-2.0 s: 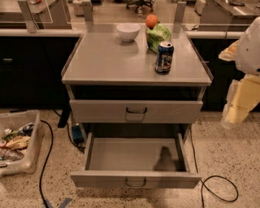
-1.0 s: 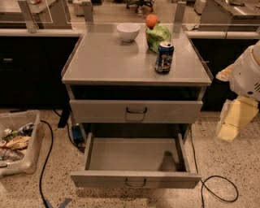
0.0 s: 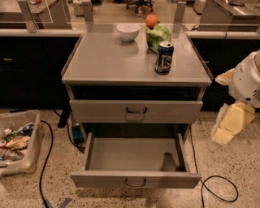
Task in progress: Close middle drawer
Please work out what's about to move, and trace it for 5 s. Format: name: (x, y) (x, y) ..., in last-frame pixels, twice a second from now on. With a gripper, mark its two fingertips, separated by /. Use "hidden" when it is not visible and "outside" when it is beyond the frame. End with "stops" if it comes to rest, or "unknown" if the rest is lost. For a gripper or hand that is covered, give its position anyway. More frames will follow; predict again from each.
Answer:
robot gripper: (217, 144)/(216, 80) (205, 161)/(209, 101) (193, 179)/(202, 124) (191, 184)/(197, 147) (193, 176)/(196, 159) (193, 170)/(195, 164) (192, 173)/(193, 167) (189, 185)/(190, 180) (183, 194)/(185, 188) (176, 201)/(178, 196) (170, 206)/(173, 204)

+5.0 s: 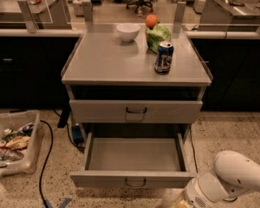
gray drawer with dark handle: (135, 161) (135, 161) (135, 161) (135, 161) (135, 161) (135, 158) (135, 150) (135, 150) (135, 150) (135, 143) (135, 141)
robot gripper: (170, 206)/(173, 204) (159, 206)/(161, 206) (148, 206)/(151, 202) (147, 205)/(149, 200) (148, 196)/(149, 192) (148, 184)/(150, 181) (147, 172)/(149, 169) (147, 171)/(148, 168) (147, 168)/(148, 165) (148, 162)/(149, 159) (148, 160)/(149, 157)

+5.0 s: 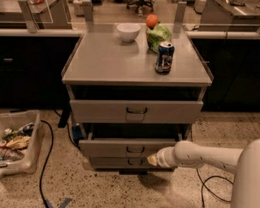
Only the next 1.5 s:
gray drawer with dark handle: (135, 141) (135, 140) (135, 137) (135, 135)
robot gripper: (148, 160)/(149, 157) (147, 153)/(149, 151) (147, 147)/(148, 144) (147, 143)/(149, 140)

